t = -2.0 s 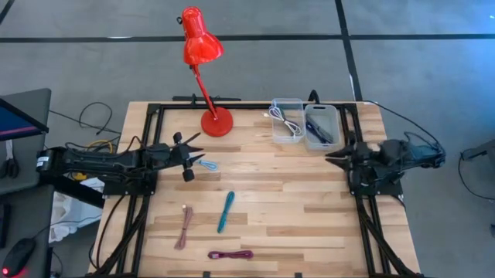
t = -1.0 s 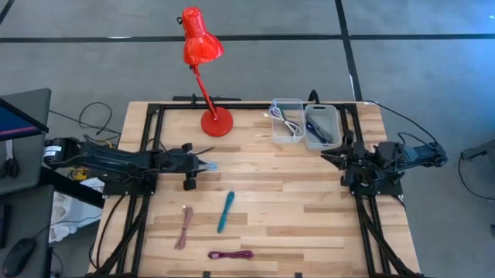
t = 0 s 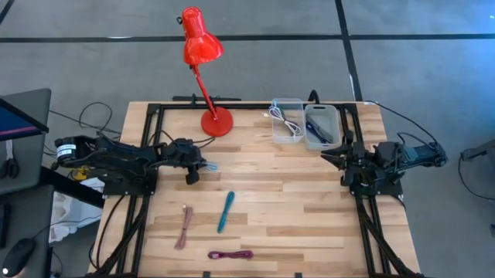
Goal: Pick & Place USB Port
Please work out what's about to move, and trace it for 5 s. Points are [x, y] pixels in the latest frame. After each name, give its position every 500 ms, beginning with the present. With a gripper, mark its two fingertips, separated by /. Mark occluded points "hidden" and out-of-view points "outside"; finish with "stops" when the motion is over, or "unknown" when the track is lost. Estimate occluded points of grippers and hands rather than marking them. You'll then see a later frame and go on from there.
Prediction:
light blue cable: [202, 164] [205, 163] [221, 144] [242, 127] [267, 115] [281, 109] [286, 108] [288, 108] [290, 109] [291, 110] [289, 114]
robot's left gripper: [204, 163]/[205, 167] [208, 162]/[208, 162] [224, 146]/[224, 146] [243, 127]/[243, 127] [272, 115]/[272, 115] [280, 107]/[280, 107] [291, 109]/[291, 109] [291, 105]/[291, 105] [291, 108]/[291, 108] [293, 110]/[293, 110] [289, 115]/[290, 115]

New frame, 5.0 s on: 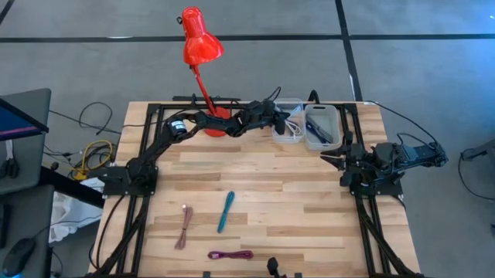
robot's left gripper: [289, 115]/[290, 115] [289, 113]/[291, 115] [287, 116]/[287, 118] [237, 132]/[237, 132] [211, 146]/[211, 147] [207, 149]/[207, 150] [202, 170]/[202, 170] [199, 185]/[199, 185] [196, 194]/[196, 194] [190, 199]/[190, 200] [182, 208]/[182, 208]

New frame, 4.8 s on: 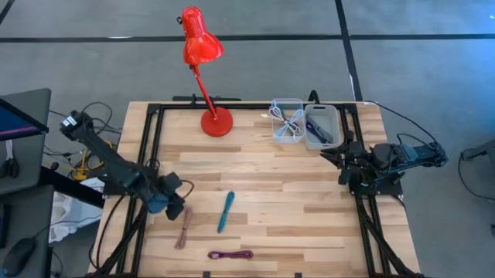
pink cable: [184, 228] [184, 228] [184, 228] [184, 228] [184, 228] [181, 228] [186, 220] [210, 183] [232, 149] [250, 132] [264, 120]
robot's left gripper: [184, 201]/[184, 201] [180, 212]/[180, 212] [184, 207]/[186, 208] [185, 211]/[189, 214] [188, 209]/[193, 213] [191, 212]/[191, 212] [197, 203]/[197, 203] [217, 170]/[217, 170] [237, 141]/[237, 141] [258, 127]/[258, 127] [263, 112]/[263, 113]

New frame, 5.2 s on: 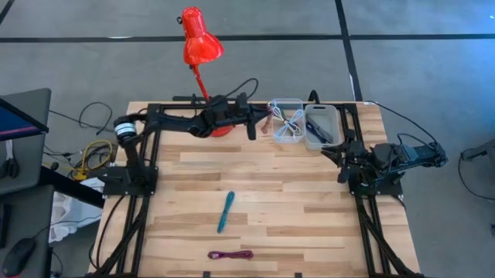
pink cable: [268, 117] [279, 109] [282, 114] [284, 117] [287, 120] stops
robot's left gripper: [270, 112]/[271, 112] [282, 103]/[282, 103] [287, 106]/[287, 106] [286, 106]/[287, 107] [286, 102]/[288, 107] [251, 120]/[251, 125] [228, 157]/[229, 161] [221, 174]/[223, 178] [223, 174]/[225, 177] stops

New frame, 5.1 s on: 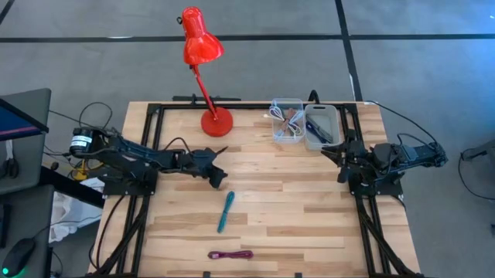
teal cable: [226, 212] [226, 212] [226, 212] [226, 212] [226, 212] [227, 212] [246, 196] [256, 179] [262, 163] [263, 155] [263, 152]
robot's left gripper: [223, 172]/[227, 175] [224, 183]/[226, 187] [221, 194]/[225, 197] [226, 197]/[230, 200] [229, 197]/[231, 200] [234, 199]/[234, 199] [251, 187]/[251, 187] [263, 169]/[263, 169] [264, 152]/[264, 152] [263, 147]/[263, 147] [263, 145]/[263, 145]
robot's right gripper: [321, 151]/[322, 148] [321, 151]/[322, 148] [321, 151]/[322, 148] [321, 151]/[322, 148] [321, 151]/[322, 148] [321, 151]/[322, 148] [321, 151]/[322, 148] [321, 151]/[322, 149] [314, 155]/[315, 149] [293, 153]/[295, 145] [276, 153]/[277, 146]

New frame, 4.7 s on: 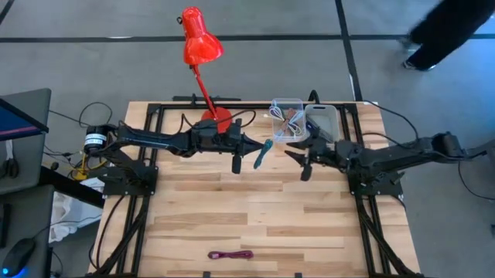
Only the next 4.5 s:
teal cable: [263, 154] [263, 151] [263, 151] [262, 151] [277, 142] [295, 131] [313, 120] [325, 117] [330, 119] [330, 122]
robot's left gripper: [263, 146]/[263, 146] [263, 144]/[263, 144] [263, 143]/[263, 143] [263, 142]/[263, 142] [249, 142]/[249, 142] [220, 147]/[220, 148] [215, 160]/[215, 160] stops
robot's right gripper: [285, 151]/[287, 145] [269, 153]/[270, 146] [258, 156]/[258, 150] [258, 151]/[258, 151] [261, 149]/[261, 149] [289, 133]/[289, 133] [308, 118]/[309, 118] [325, 114]/[325, 114] [328, 118]/[329, 118] [326, 115]/[330, 114]

